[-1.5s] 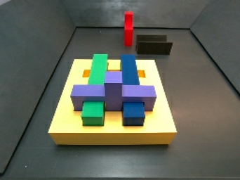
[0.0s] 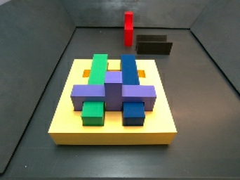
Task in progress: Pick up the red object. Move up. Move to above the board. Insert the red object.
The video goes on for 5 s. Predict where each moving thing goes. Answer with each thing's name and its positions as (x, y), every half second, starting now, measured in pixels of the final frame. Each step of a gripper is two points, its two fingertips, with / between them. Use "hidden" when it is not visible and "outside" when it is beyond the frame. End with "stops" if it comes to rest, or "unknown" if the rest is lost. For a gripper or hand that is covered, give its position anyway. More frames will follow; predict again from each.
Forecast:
red three-pronged block: (129, 29) (129, 29) (129, 29) (129, 29) (129, 29) (129, 29) (129, 29) (129, 29) (129, 29) (130, 27) (131, 23)
robot gripper: outside outside (134, 3)/(132, 0) (134, 7)/(131, 2) (131, 17)/(129, 12) (130, 23)/(128, 18) (129, 25)/(128, 20) (129, 24)/(129, 20) (130, 22)/(129, 20) (131, 21)/(130, 18) (132, 16)/(131, 13)

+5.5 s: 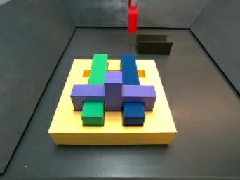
red three-pronged block: (132, 15) hidden hidden (145, 0) (146, 0) (133, 0) (114, 0) (116, 20) (123, 43) (120, 44) (117, 45)
robot gripper: (134, 7)/(132, 5) outside outside outside outside outside outside (105, 9)/(127, 9) (114, 34)/(134, 34) (111, 36)/(131, 36) (108, 37)/(128, 37)

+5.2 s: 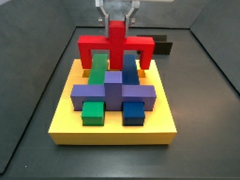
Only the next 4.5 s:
red three-pronged block: (116, 46) (115, 46) (114, 47) (113, 48) (115, 52) (116, 56) (115, 57) (114, 58) (116, 58) (114, 63)
robot gripper: (107, 38)/(126, 38) (106, 38)/(125, 38) (104, 38)/(124, 39) (104, 40)/(123, 40) (106, 44)/(124, 44) (107, 48)/(125, 48) (106, 49)/(125, 49) (105, 50)/(123, 51) (107, 51)/(125, 51) (105, 56)/(123, 56)

